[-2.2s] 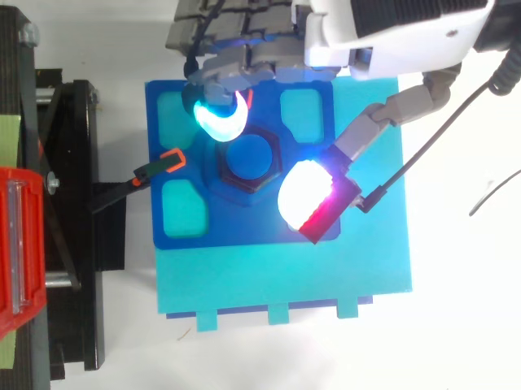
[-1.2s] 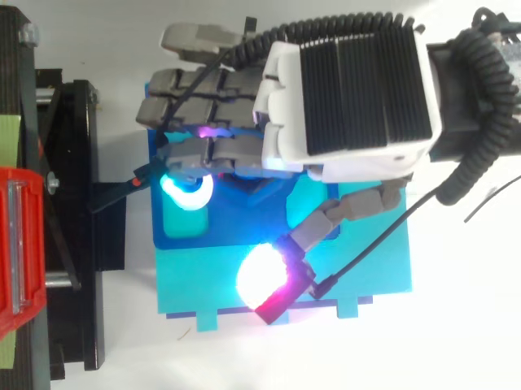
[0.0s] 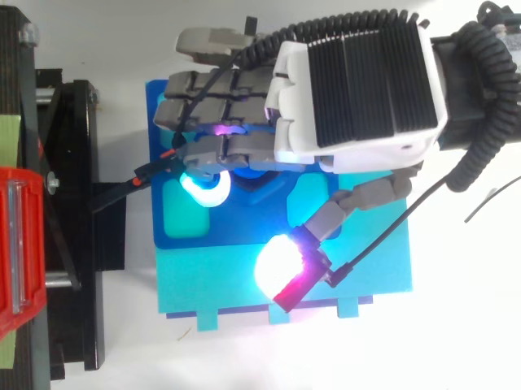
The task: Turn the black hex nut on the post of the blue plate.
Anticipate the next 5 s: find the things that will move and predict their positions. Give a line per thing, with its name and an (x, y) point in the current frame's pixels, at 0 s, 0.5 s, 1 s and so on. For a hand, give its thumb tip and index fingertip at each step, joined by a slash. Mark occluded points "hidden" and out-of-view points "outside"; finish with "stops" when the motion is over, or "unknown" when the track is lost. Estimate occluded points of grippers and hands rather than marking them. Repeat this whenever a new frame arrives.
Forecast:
five-fingered robot hand: (273, 276)/(207, 190) (282, 258)/(208, 176) (291, 240)/(211, 162) (299, 228)/(218, 153) (296, 226)/(208, 155) (282, 230)/(193, 165) (267, 237)/(177, 177) (260, 237)/(171, 182) (266, 227)/(178, 176) (272, 217)/(185, 170) (276, 205)/(193, 163)

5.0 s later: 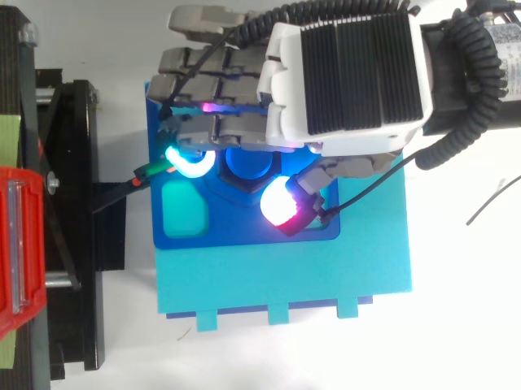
five-fingered robot hand: (276, 205)/(193, 163) (279, 202)/(197, 160) (280, 202)/(197, 160) (268, 215)/(183, 167) (277, 226)/(185, 167) (332, 229)/(225, 147) (430, 220)/(308, 102) (471, 238)/(360, 111) (513, 256)/(411, 120) (519, 260)/(420, 121) (519, 260)/(420, 121)

